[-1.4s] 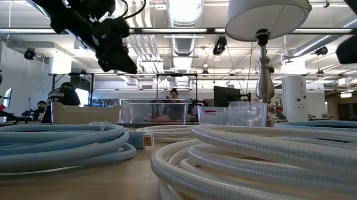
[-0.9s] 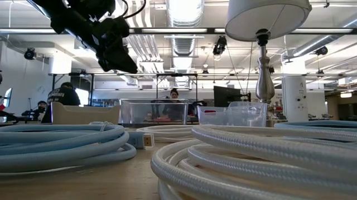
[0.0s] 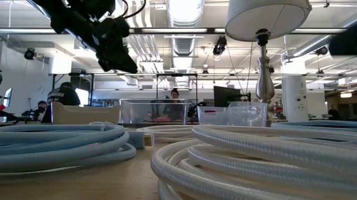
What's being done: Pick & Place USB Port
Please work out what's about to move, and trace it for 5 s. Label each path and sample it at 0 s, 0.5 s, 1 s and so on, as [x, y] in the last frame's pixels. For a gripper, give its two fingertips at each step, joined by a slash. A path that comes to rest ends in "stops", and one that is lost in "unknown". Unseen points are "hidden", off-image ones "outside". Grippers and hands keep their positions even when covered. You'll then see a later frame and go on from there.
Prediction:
grey bundled USB cable: hidden hidden [210, 33] [187, 33] [165, 46] [164, 51] [166, 48] [166, 47] [165, 54] [143, 65] [115, 77]
robot's left gripper: [135, 71]/[136, 67] [138, 67]/[139, 63] [147, 55]/[146, 51] [145, 49]/[144, 45] [162, 55]/[161, 51] [163, 52]/[162, 47] [163, 53]/[162, 48] [167, 40]/[166, 35] [166, 43]/[166, 42] [151, 73]/[151, 72] [117, 63]/[119, 63]
robot's right gripper: outside [283, 33]/[283, 33] [232, 44]/[232, 44] [186, 49]/[186, 49] [164, 62]/[164, 62] [167, 67]/[167, 67] [169, 62]/[169, 62] [168, 62]/[168, 62] [168, 63]/[170, 64] [186, 78]/[188, 79] [211, 65]/[212, 67]

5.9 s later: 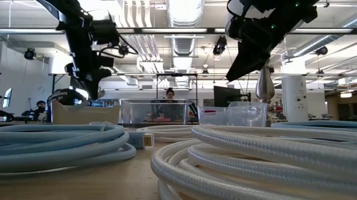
robot's left gripper: [93, 96]/[94, 96] [94, 105]/[95, 106] [87, 118]/[89, 119] [89, 112]/[92, 116] [103, 91]/[107, 92] [109, 75]/[108, 73] [66, 78]/[57, 73] outside outside outside [31, 98]/[21, 100]

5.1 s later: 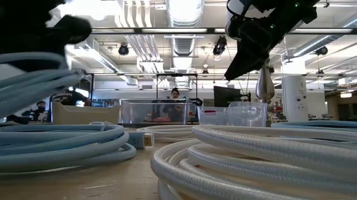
coiled blue USB cable: [25, 87] [69, 91] [113, 95] [157, 99] [158, 101] [159, 103] [159, 106] [154, 112] stops
robot's left gripper: [71, 78]/[64, 80] [136, 55]/[136, 58] [145, 59]/[146, 60] [145, 86]/[147, 87] [145, 99]/[147, 102] [146, 95]/[149, 100] [146, 78]/[149, 84] [141, 80]/[142, 85] [143, 62]/[141, 57] [138, 74]/[127, 68] [123, 113]/[106, 108]

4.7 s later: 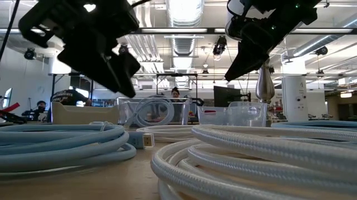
coiled blue USB cable: [60, 148] [59, 147] [64, 142] [93, 107] [149, 58] [165, 66] [163, 78] [155, 99] [151, 109] [150, 113] [150, 113]
robot's left gripper: [132, 92]/[119, 85] [118, 126]/[100, 122] [110, 140]/[98, 140] [134, 89]/[130, 89] [145, 38]/[146, 39] [153, 53]/[155, 54] [153, 64]/[155, 66] [145, 82]/[147, 84] [142, 91]/[144, 94] [136, 87]/[140, 94] [139, 80]/[141, 90]
robot's right gripper: [226, 78]/[227, 80] [227, 79]/[227, 81] [227, 79]/[228, 81] [227, 80]/[228, 81] [227, 79]/[227, 81] [226, 79]/[227, 81] [227, 79]/[227, 81] [228, 81]/[228, 82] [228, 81]/[228, 82] [228, 81]/[228, 82] [237, 80]/[235, 83]

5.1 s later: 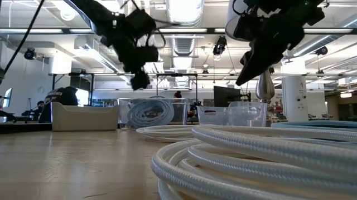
coiled blue USB cable: [323, 132] [322, 132] [321, 133] [320, 133] [312, 128] [237, 89] [197, 83] [184, 87] [184, 91] [186, 93] [183, 95]
robot's left gripper: [140, 76]/[143, 86] [150, 51]/[155, 51] [146, 57]/[150, 58] [147, 56]/[151, 57] [148, 55]/[153, 55] [159, 55]/[161, 44] [181, 57]/[184, 46] [175, 78]/[179, 72] [174, 83]/[177, 79] [175, 82]/[176, 81] [173, 85]/[174, 84]
robot's right gripper: [240, 81]/[238, 84] [275, 90]/[268, 93] [331, 126]/[319, 128] [323, 137]/[313, 137] [304, 141]/[303, 141] [228, 74]/[228, 74] [200, 74]/[200, 74] [188, 72]/[189, 72] [189, 71]/[189, 71] [189, 71]/[190, 70] [191, 73]/[193, 70]

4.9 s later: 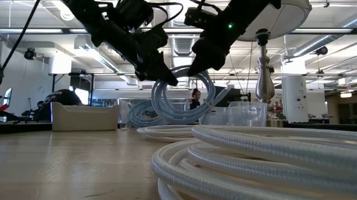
coiled blue USB cable: [184, 95] [179, 91] [171, 74] [156, 81] [150, 88] [150, 94] [148, 102] [148, 107] stops
robot's left gripper: [174, 83]/[175, 82] [172, 79]/[173, 78] [162, 61]/[164, 62] [149, 72]/[150, 72] [150, 77]/[150, 77] [147, 86]/[148, 86] [145, 92]/[146, 93] [144, 88]/[148, 90] [147, 68]/[151, 69] [153, 55]/[156, 53] [153, 52]/[154, 48]
robot's right gripper: [190, 74]/[192, 70] [216, 62]/[219, 59] [236, 77]/[238, 74] [241, 85]/[241, 81] [240, 85]/[241, 81] [240, 85]/[241, 81] [240, 85]/[241, 81] [230, 79]/[232, 77] [211, 74]/[214, 75] [203, 100]/[207, 100] [199, 127]/[203, 127]

